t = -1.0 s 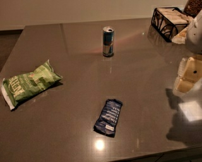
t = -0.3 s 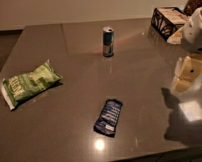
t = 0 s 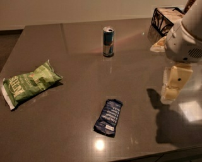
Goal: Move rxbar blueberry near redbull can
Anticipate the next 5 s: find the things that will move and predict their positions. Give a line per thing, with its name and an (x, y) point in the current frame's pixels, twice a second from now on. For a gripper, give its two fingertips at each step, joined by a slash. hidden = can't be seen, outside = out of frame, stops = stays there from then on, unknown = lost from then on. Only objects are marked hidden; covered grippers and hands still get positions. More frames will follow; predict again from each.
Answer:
blue snack bar: (109, 118) (109, 118) (109, 118) (109, 118) (109, 118) (108, 117) (110, 110) (114, 100) (122, 86) (124, 73) (124, 63)
robot gripper: (151, 49)/(165, 102) (131, 64)/(153, 117) (109, 82)/(138, 134) (104, 91)/(130, 135) (99, 100)/(123, 135) (97, 107)/(116, 132) (101, 104)/(113, 122) (106, 93)/(115, 110) (114, 79)/(121, 93) (117, 67)/(122, 79) (118, 58)/(121, 68)

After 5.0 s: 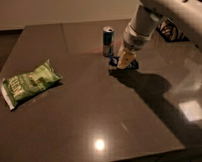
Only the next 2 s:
blue snack bar: (124, 63) (122, 60) (122, 59) (123, 59) (123, 61)
robot gripper: (118, 58)/(121, 68) (117, 56)/(118, 64) (116, 54)/(117, 62) (118, 53)/(119, 62) (118, 53)/(119, 64)

